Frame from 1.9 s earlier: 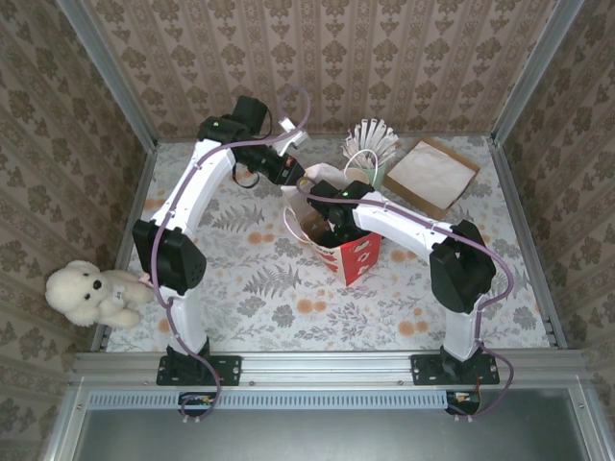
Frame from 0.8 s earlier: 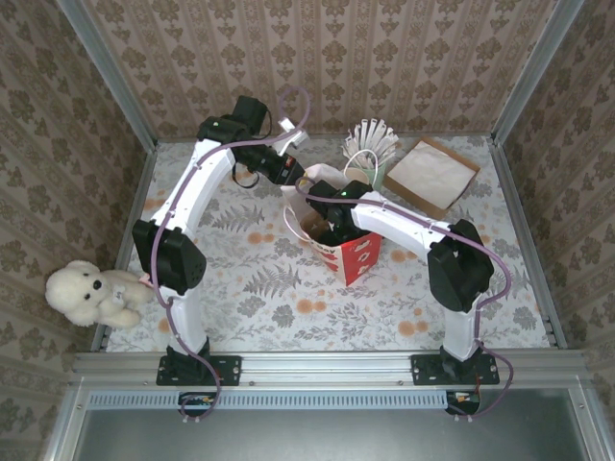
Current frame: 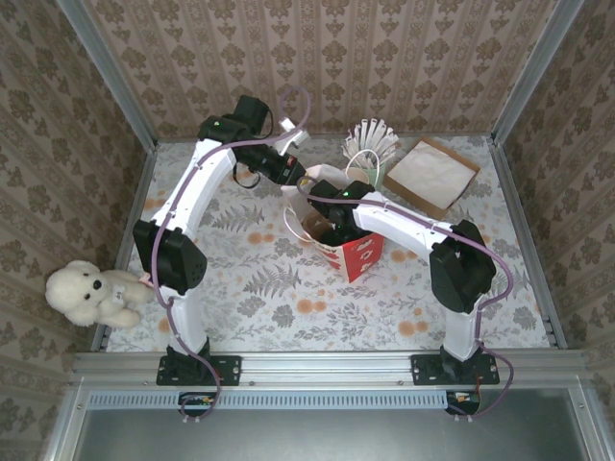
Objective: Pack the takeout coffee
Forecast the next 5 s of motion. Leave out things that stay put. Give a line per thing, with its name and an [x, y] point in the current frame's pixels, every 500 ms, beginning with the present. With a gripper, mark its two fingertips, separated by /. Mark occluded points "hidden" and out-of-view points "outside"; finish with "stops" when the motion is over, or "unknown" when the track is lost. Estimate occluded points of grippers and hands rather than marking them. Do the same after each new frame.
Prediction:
red and white paper bag: [334, 225] [332, 227] [332, 229] [332, 229] [332, 229] [332, 229] [332, 229] [332, 229] [332, 229] [332, 229] [321, 227]
robot's left gripper: [307, 181]/[307, 181] [304, 182]/[304, 182] [304, 183]/[304, 183] [304, 183]/[304, 183] [304, 182]/[304, 182] [305, 183]/[305, 183] [304, 181]/[307, 182] [274, 161]/[290, 160] [201, 215]/[234, 200] [223, 247]/[251, 228] [207, 227]/[236, 207]
robot's right gripper: [337, 254]/[363, 242] [330, 254]/[360, 241] [324, 244]/[357, 230] [316, 224]/[348, 209] [316, 213]/[348, 197] [326, 212]/[358, 192] [363, 206]/[399, 193] [353, 203]/[381, 194] [346, 199]/[365, 190] [344, 198]/[355, 192] [333, 191]/[334, 190]

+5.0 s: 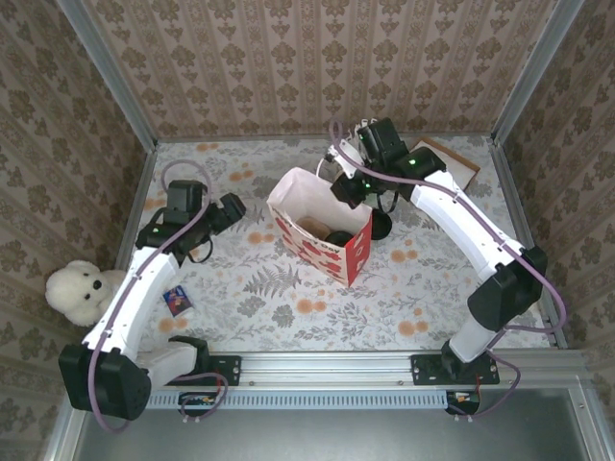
red and white paper bag: [321, 227] [305, 221] [298, 218] [302, 218] [309, 219] [314, 218] stops
paper-wrapped straw: hidden hidden hidden hidden [380, 155] [377, 157] [375, 158] [375, 158] [376, 155] [379, 146] [382, 136]
robot's left gripper: [208, 227]/[236, 207] [199, 248]/[226, 226] [222, 253]/[249, 236] [226, 259]/[254, 242] [236, 263]/[264, 247] [242, 260]/[270, 244] [226, 251]/[254, 233] [224, 253]/[252, 235] [226, 247]/[253, 229] [221, 223]/[246, 204] [225, 201]/[249, 184]
robot's right gripper: [333, 191]/[335, 190] [308, 184]/[309, 183] [308, 185]/[310, 172] [330, 182]/[351, 149] [381, 149]/[415, 152] [381, 154]/[401, 164] [379, 150]/[390, 158] [385, 152]/[387, 153] [394, 149]/[395, 150] [400, 148]/[401, 148] [410, 145]/[410, 145]

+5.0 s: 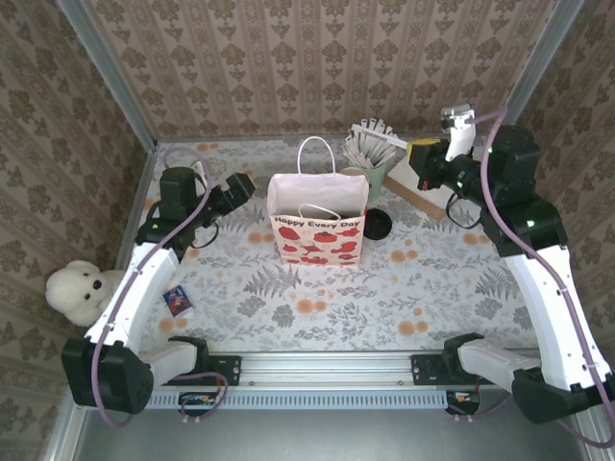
red and white paper bag: [318, 218] [318, 218] [318, 218] [318, 218] [319, 218] [322, 218] [328, 218] [335, 218] stops
paper-wrapped straw: [382, 136] [341, 163] [318, 188] [326, 198] [333, 208] [339, 211] [345, 210] [351, 210] stops
stack of black lids: [376, 224] [376, 224] [376, 224] [376, 224] [376, 224] [376, 224] [381, 224] [386, 224] stops
robot's left gripper: [225, 200]/[250, 184] [222, 200]/[248, 184] [225, 207]/[255, 195] [229, 222]/[259, 208] [238, 229]/[267, 215] [242, 231]/[272, 217] [247, 231]/[276, 217] [260, 230]/[289, 217] [230, 223]/[260, 209] [243, 192]/[269, 191] [245, 191]/[272, 190]
robot's right gripper: [410, 145]/[410, 145] [380, 165]/[381, 165] [346, 178]/[346, 178] [314, 185]/[315, 185] [312, 184]/[324, 175] [349, 159]/[385, 147] [415, 153]/[452, 161] [448, 165]/[478, 184] [439, 167]/[468, 183] [423, 169]/[452, 180] [421, 179]/[442, 180]

